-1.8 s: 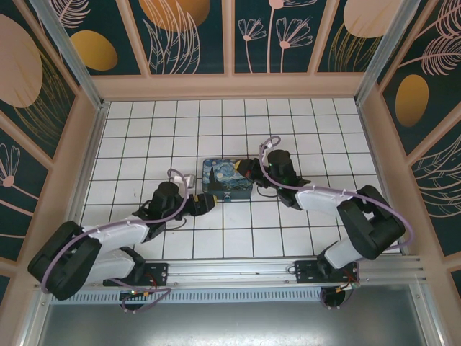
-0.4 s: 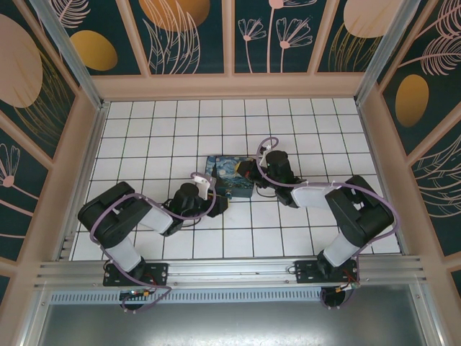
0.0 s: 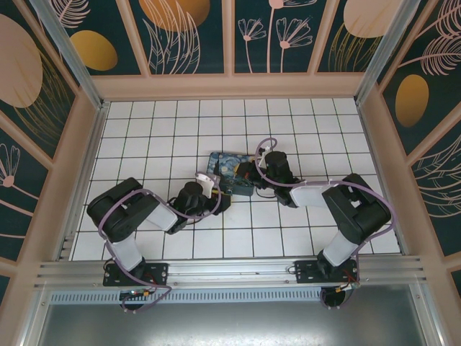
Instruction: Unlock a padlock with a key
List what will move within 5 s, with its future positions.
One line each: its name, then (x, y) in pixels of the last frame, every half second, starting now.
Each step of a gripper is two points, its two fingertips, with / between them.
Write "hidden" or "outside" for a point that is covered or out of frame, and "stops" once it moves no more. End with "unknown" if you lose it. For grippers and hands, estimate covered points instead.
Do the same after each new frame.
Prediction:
Starry Night tin box: (232, 174) (233, 172) (233, 172) (233, 172) (233, 172) (233, 172) (233, 171) (233, 171) (236, 171) (240, 174) (245, 177)
small blue padlock: (228, 194) (229, 192) (229, 192) (229, 192) (229, 192) (229, 192) (230, 191) (230, 191) (237, 192) (240, 196) (243, 198)
robot's left gripper: (223, 193)/(231, 196) (229, 191)/(236, 194) (232, 192)/(239, 194) (232, 192)/(240, 193) (230, 192)/(238, 193) (229, 192)/(237, 192) (230, 189)/(236, 189) (233, 189)/(234, 189) (239, 191)/(240, 191) (240, 195)/(242, 195) (241, 196)/(242, 196)
robot's right gripper: (235, 167)/(235, 167) (235, 167)/(235, 167) (235, 167)/(235, 167) (235, 167)/(235, 167) (235, 167)/(235, 167) (235, 167)/(235, 167) (235, 166)/(235, 167) (234, 166)/(235, 166) (236, 163)/(236, 163) (247, 179)/(247, 179) (258, 207)/(258, 207)

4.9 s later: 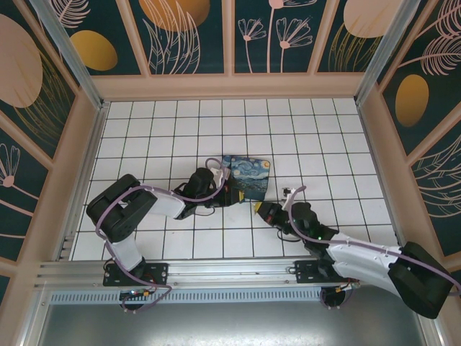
Starry Night tin box: (244, 177) (246, 175) (246, 174) (246, 174) (244, 173) (244, 173) (243, 171) (241, 168) (240, 166) stops
small blue padlock: (243, 199) (244, 195) (245, 193) (245, 193) (244, 192) (244, 192) (244, 190) (242, 186) (240, 183) stops
small silver key: (246, 204) (249, 201) (250, 200) (250, 200) (250, 199) (250, 198) (249, 197) (249, 193) (247, 191) stops
robot's left gripper: (241, 196)/(242, 196) (244, 193)/(245, 193) (244, 190)/(245, 190) (244, 190)/(245, 189) (244, 189)/(245, 188) (244, 188)/(245, 188) (244, 188)/(245, 187) (242, 183)/(243, 181) (240, 181)/(241, 180) (238, 180)/(238, 179) (237, 180)/(238, 179)
robot's right gripper: (256, 205)/(256, 205) (259, 204)/(259, 204) (257, 203)/(257, 203) (253, 200)/(253, 200) (251, 197)/(251, 197) (251, 196)/(251, 196) (251, 195)/(251, 195) (250, 188)/(250, 189) (247, 187)/(248, 187) stops

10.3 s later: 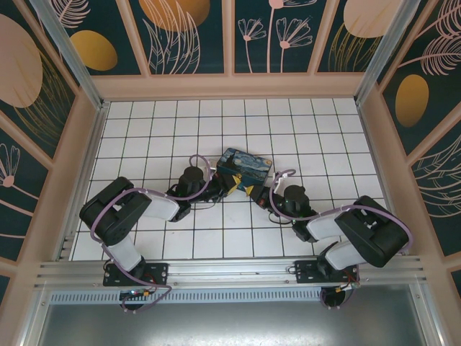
Starry Night tin box: (244, 169) (243, 168) (241, 166) (240, 167) (240, 167) (238, 167) (236, 167) stops
robot's right gripper: (248, 187)/(248, 187) (246, 186)/(247, 187) (243, 184)/(243, 184) (245, 184)/(245, 184) (246, 183)/(246, 183) (242, 184)/(242, 184) stops

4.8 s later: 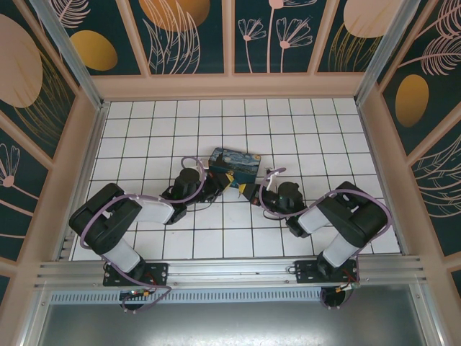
Starry Night tin box: (234, 167) (234, 167) (230, 167) (232, 169) (233, 172) (231, 170) (229, 168) (227, 166) (222, 165) (218, 163) (214, 161)
small blue padlock: (233, 184) (233, 184) (232, 183) (233, 186) (233, 190) (232, 188) (230, 185) (228, 184) (224, 182) (220, 181) (218, 178)
small silver key: (240, 192) (240, 192) (238, 190) (240, 194) (241, 197) (240, 194) (238, 192) (236, 190) (232, 188) (228, 186) (225, 183)
robot's left gripper: (232, 180)/(232, 179) (232, 180)/(232, 179) (230, 179)/(230, 178) (230, 182)/(231, 182) (232, 186)/(233, 185) (232, 186)/(232, 185) (231, 183)/(231, 182) (228, 180)/(229, 179) (222, 174)/(222, 173) (219, 179)/(220, 178) (216, 173)/(217, 172)
robot's right gripper: (241, 185)/(241, 185) (240, 185)/(240, 185) (238, 185)/(238, 185) (239, 189)/(239, 189) (240, 192)/(240, 192) (240, 191)/(240, 191) (238, 188)/(238, 188) (235, 184)/(235, 184) (228, 177)/(228, 177) (226, 181)/(226, 181) (223, 173)/(223, 173)

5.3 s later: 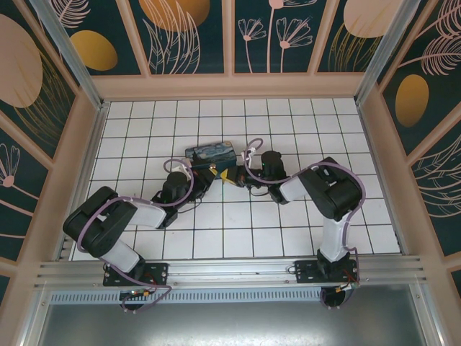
Starry Night tin box: (212, 160) (213, 163) (222, 169) (229, 174) (231, 175) stops
small silver key: (223, 180) (225, 185) hidden hidden (233, 201) (233, 201) (232, 201) (233, 201) (235, 201) (234, 202) (235, 205)
robot's left gripper: (216, 174)/(217, 173) (217, 178)/(217, 177) (228, 183)/(229, 183) (233, 192)/(234, 192) stops
robot's right gripper: (221, 173)/(221, 173) (220, 177)/(222, 178) (228, 185)/(239, 188) (224, 186)/(235, 183) (237, 192)/(247, 189) (239, 202)/(248, 198) (237, 200)/(245, 196) (237, 201)/(246, 197) (238, 203)/(247, 198) (236, 202)/(245, 197) (239, 197)/(239, 197)

